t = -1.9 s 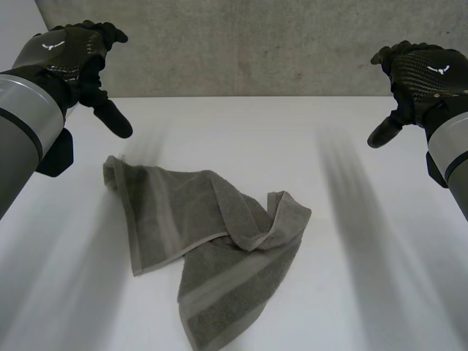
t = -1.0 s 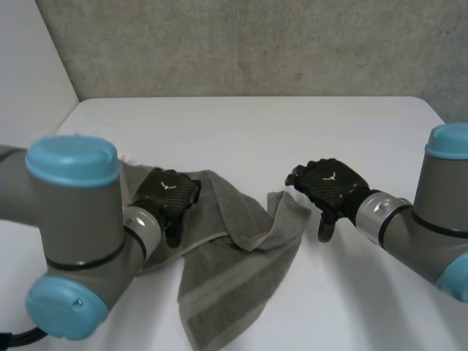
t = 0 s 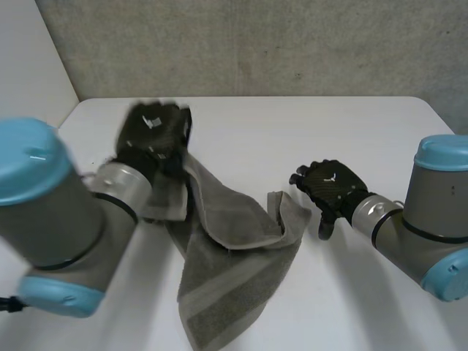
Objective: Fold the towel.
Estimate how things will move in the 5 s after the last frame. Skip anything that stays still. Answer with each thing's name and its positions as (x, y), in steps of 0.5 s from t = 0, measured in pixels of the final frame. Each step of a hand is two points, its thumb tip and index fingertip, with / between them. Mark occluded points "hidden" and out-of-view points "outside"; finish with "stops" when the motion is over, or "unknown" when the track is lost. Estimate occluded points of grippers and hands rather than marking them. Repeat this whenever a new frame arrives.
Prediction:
gray towel: (223, 245) (186, 161) (189, 148) (218, 180) (247, 213) (249, 221) (256, 160) (209, 49) (241, 125) (229, 45) (236, 139)
left robot hand: (178, 170)/(184, 150) (93, 67)/(105, 51) (74, 60)/(88, 45) (99, 118)/(112, 102) (125, 175)/(137, 158) (124, 186)/(135, 169) (121, 113)/(133, 97) outside (95, 40)/(104, 18) outside (136, 166)/(147, 147)
right robot hand: (324, 235)/(292, 181) (317, 114)/(302, 78) (324, 113)/(311, 79) (341, 191)/(321, 150) (358, 270)/(330, 221) (359, 326)/(324, 269) (390, 168)/(371, 139) outside (409, 48)/(391, 26) outside (355, 179)/(336, 155)

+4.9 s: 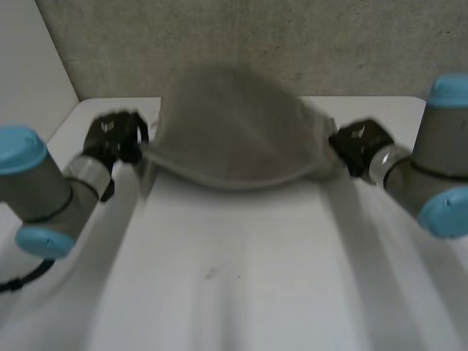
gray towel: (235, 133) (237, 164) (238, 183) (238, 185) (238, 186) (238, 186) (239, 187) (240, 187) (243, 189) (251, 194) (259, 198)
left robot hand: (135, 155)/(146, 142) (137, 210)/(155, 167) (135, 243)/(158, 182) (117, 234)/(138, 178) (98, 233)/(113, 187) (105, 249)/(121, 223) (118, 237)/(131, 215) (122, 223)/(133, 206) (94, 215)/(106, 202) (80, 202)/(93, 188) (119, 170)/(131, 146)
right robot hand: (352, 170)/(334, 146) (365, 215)/(346, 189) (378, 240)/(358, 213) (388, 234)/(369, 209) (392, 232)/(375, 208) (392, 234)/(374, 210) (390, 237)/(372, 213) (389, 239)/(371, 215) (409, 237)/(388, 211) (424, 215)/(398, 189) (393, 172)/(369, 145)

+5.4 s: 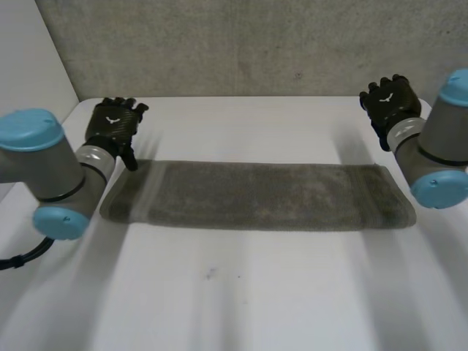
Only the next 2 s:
gray towel: (257, 196) (257, 196) (292, 197) (311, 201) (267, 204)
left robot hand: (133, 167)/(146, 108) (139, 210)/(145, 136) (142, 211)/(146, 136) (143, 175)/(146, 94) (158, 146)/(161, 59)
right robot hand: (385, 148)/(363, 97) (403, 234)/(382, 175) (446, 208)/(433, 181) (329, 143)/(307, 114) (216, 223)/(195, 198)

